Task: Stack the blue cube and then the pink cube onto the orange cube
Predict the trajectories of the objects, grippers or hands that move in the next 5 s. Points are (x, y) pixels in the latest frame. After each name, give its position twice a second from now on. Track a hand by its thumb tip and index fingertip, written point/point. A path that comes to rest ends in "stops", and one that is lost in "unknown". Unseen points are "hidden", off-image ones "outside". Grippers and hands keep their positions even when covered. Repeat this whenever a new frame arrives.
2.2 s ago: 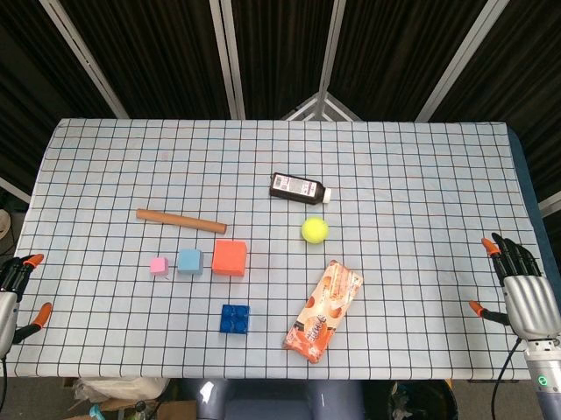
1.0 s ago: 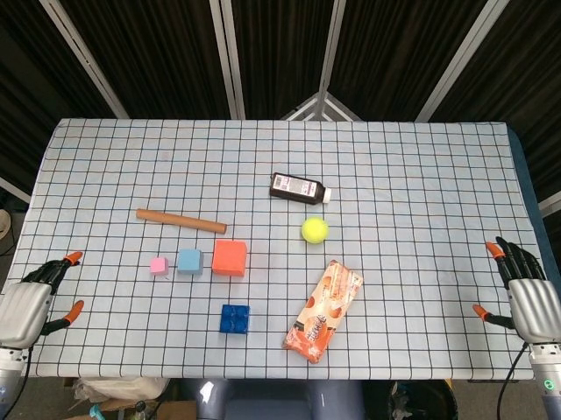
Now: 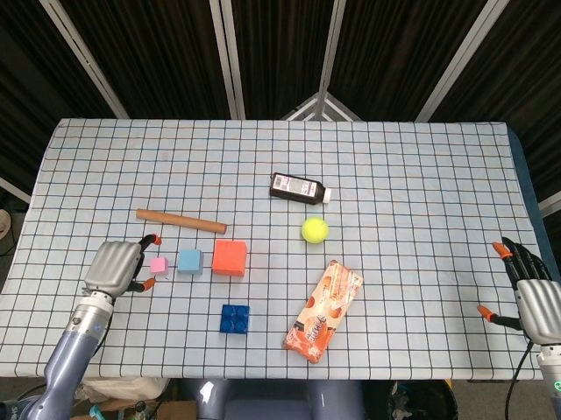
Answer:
light blue cube: (190, 262) (190, 262) (190, 262) (190, 262) (190, 262) (191, 264) (191, 263) (192, 258) (202, 249) (219, 246) (223, 248)
left robot hand: (153, 281)/(160, 241) (174, 273)/(181, 235) (176, 277)/(184, 238) (179, 278)/(186, 242) (185, 278)/(192, 245) (187, 277)/(194, 247) (187, 275)/(194, 247) (187, 270)/(194, 243) (198, 261)/(204, 234) (214, 259)/(221, 230) (219, 261)/(227, 233)

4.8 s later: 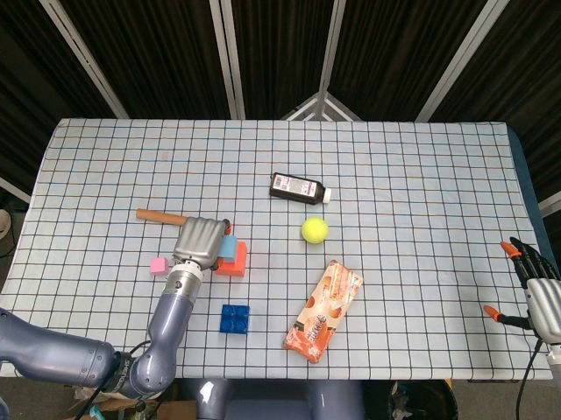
left robot hand: (220, 261)/(228, 232) (217, 262)/(225, 234) (217, 262)/(226, 234) (219, 263)/(228, 235) (222, 264)/(230, 235) (223, 264)/(230, 235) (222, 264)/(230, 235) (222, 266)/(232, 226) (204, 267)/(215, 223) (154, 267)/(159, 228) (149, 276)/(151, 243)

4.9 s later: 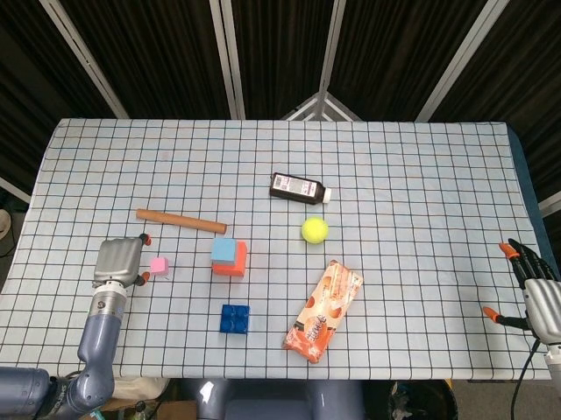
left robot hand: (147, 275)/(149, 241) (155, 279)/(157, 249) (157, 280)/(158, 253) (154, 279)/(155, 254) (155, 276)/(156, 253) (159, 275)/(160, 254) (158, 275)/(159, 255) (159, 270)/(160, 249) (174, 252)/(178, 228) (159, 269)/(162, 243) (157, 273)/(159, 250)

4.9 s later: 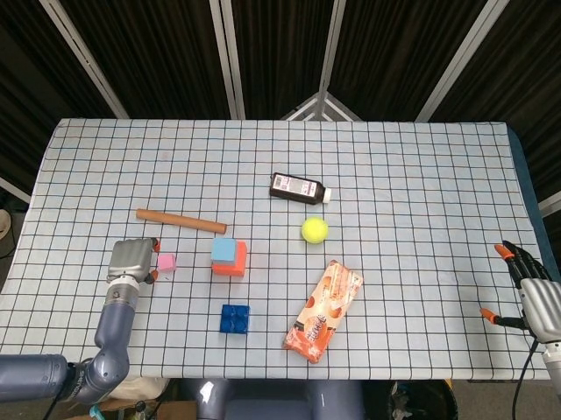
pink cube: (167, 262) (167, 262) (167, 262) (167, 262) (166, 261) (165, 259) (167, 249) (183, 240) (210, 240) (220, 242) (220, 244)
left robot hand: (155, 273)/(158, 249) (163, 274)/(166, 250) (164, 274)/(166, 251) (165, 273)/(168, 251) (165, 271)/(168, 251) (164, 267)/(167, 249) (166, 257)/(169, 239) (182, 248)/(186, 229) (209, 249)/(215, 228) (218, 251)/(225, 231) (219, 253)/(226, 232)

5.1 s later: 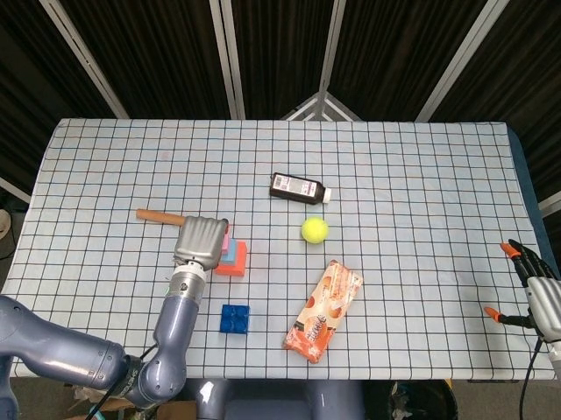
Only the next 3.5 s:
left robot hand: (218, 254)/(225, 233) (219, 255)/(227, 234) (217, 255)/(225, 233) (217, 256)/(226, 230) (212, 258)/(222, 220) (171, 262)/(180, 219) (116, 272)/(122, 228) (94, 288)/(95, 239)
right robot hand: (486, 308)/(501, 244) (486, 308)/(501, 244) (486, 308)/(501, 244) (485, 308)/(501, 244) (485, 308)/(501, 245) (484, 309)/(498, 245) (477, 308)/(489, 244) (472, 306)/(483, 244)

